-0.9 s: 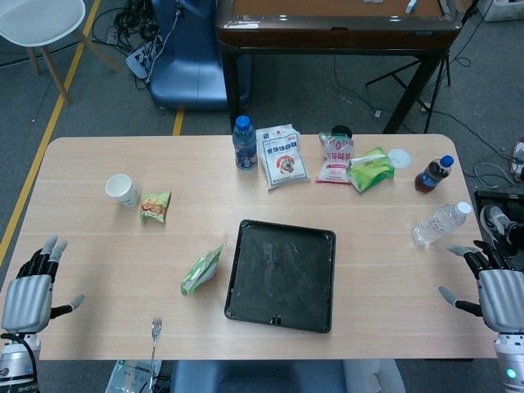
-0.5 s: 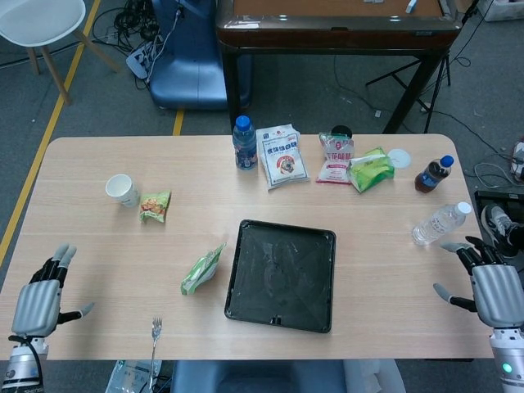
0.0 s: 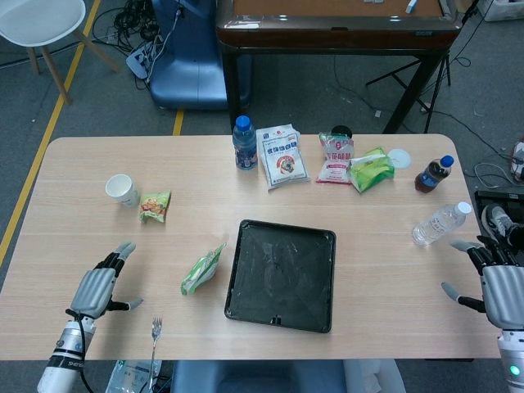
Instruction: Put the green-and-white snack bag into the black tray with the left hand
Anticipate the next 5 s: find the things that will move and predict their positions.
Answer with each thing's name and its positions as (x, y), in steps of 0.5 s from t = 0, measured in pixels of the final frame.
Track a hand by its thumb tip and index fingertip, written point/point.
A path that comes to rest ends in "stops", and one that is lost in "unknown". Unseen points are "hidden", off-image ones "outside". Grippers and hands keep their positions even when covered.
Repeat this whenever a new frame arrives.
green-and-white snack bag: (202, 269) (202, 269) (202, 269) (206, 265) (205, 262) (205, 260) (217, 269) (225, 277) stops
left robot hand: (142, 300)/(134, 244) (177, 300)/(171, 246) (196, 296)/(192, 243) (203, 283)/(202, 241) (203, 275)/(203, 253) (198, 268)/(201, 249) (207, 264)/(217, 246) (217, 264)/(227, 249) stops
right robot hand: (442, 283)/(449, 242) (450, 284)/(459, 243) (456, 284)/(466, 243) (461, 286)/(472, 245) (463, 285)/(474, 244) (461, 283)/(472, 244) (453, 282)/(464, 243) (457, 283)/(467, 243) (459, 283)/(470, 244) (461, 283)/(473, 244) (463, 284)/(476, 245)

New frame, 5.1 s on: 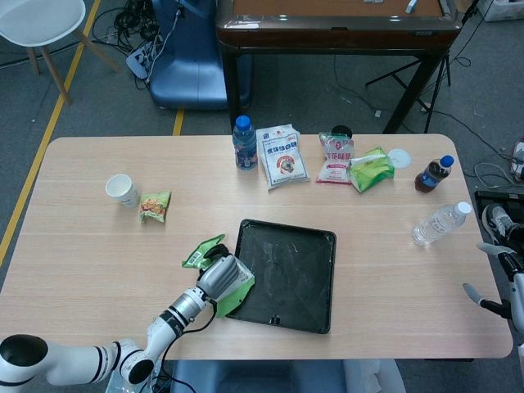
green-and-white snack bag: (221, 275) (221, 278) (223, 273) (220, 274) (225, 271) (220, 259) (215, 254) (218, 258) (222, 260) (223, 263) (228, 273)
left robot hand: (213, 263)/(224, 247) (211, 266)/(222, 251) (213, 261)/(224, 245) (209, 262)/(219, 246) (211, 261)/(221, 244) (208, 261)/(218, 241) (205, 264)/(214, 242) (209, 268)/(218, 244) (210, 274)/(222, 235) (207, 278)/(216, 232) (191, 278)/(196, 228)

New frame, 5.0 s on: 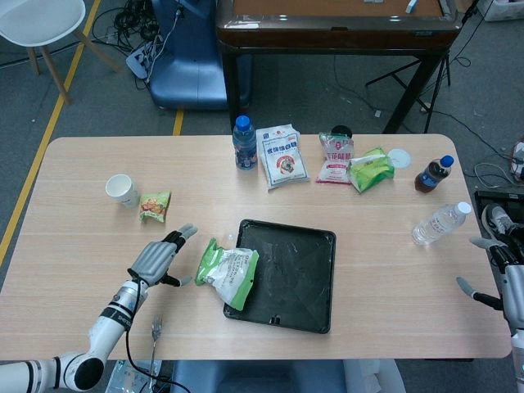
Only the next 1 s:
left robot hand: (191, 278)/(196, 228) (157, 264)/(154, 213) (108, 268)/(96, 219)
right robot hand: (457, 278)/(469, 239) (456, 276)/(467, 237) (440, 282)/(445, 245)

